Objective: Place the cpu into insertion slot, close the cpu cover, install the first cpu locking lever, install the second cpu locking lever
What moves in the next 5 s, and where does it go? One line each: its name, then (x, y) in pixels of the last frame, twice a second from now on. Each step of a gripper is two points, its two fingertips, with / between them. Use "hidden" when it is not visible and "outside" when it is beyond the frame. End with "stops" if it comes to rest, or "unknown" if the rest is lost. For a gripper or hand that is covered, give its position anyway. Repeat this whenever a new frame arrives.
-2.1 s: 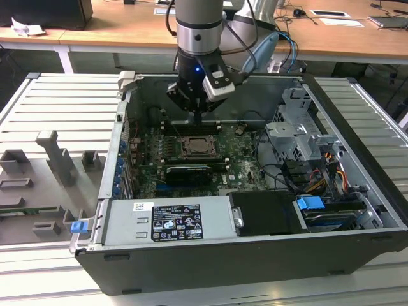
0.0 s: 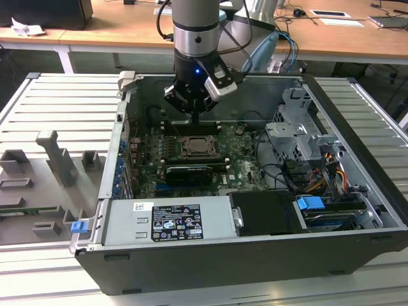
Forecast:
gripper: (195, 126)/(195, 126) (194, 127)/(194, 127) (191, 127)/(190, 127) (180, 127)/(180, 127) (176, 127)/(176, 127) (168, 127)/(167, 127) (166, 128)/(165, 128) (165, 128)/(164, 128) (162, 128)/(162, 128) (159, 128)/(159, 128) (159, 126)/(159, 126)

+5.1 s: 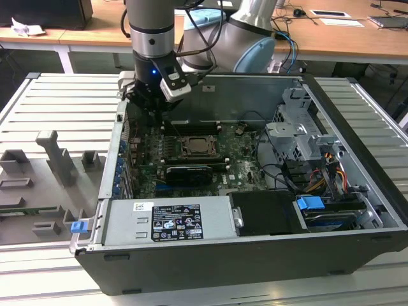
metal CPU locking lever: (175, 129) (175, 128) (178, 128) (184, 129) (189, 129) (195, 130) stops
gripper: (159, 125)/(159, 125) (164, 124)/(164, 124) (172, 123)/(171, 123) (176, 123)/(176, 123) (180, 123)/(180, 123) (184, 123)/(184, 123) (187, 123)/(187, 123) stops

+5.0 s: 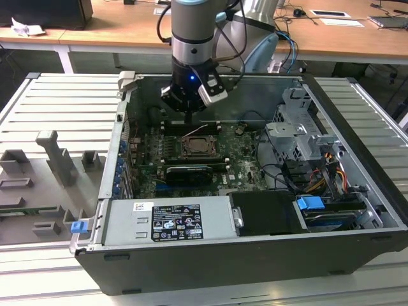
gripper: (188, 123)/(188, 123) (189, 124)/(188, 124) (190, 125)/(190, 125) (191, 126)/(191, 126) (192, 126)/(192, 126) (195, 127)/(194, 127) (197, 127)/(197, 127) (200, 128)/(200, 128) (202, 130)/(202, 130) (203, 132)/(203, 132) (204, 134)/(203, 134)

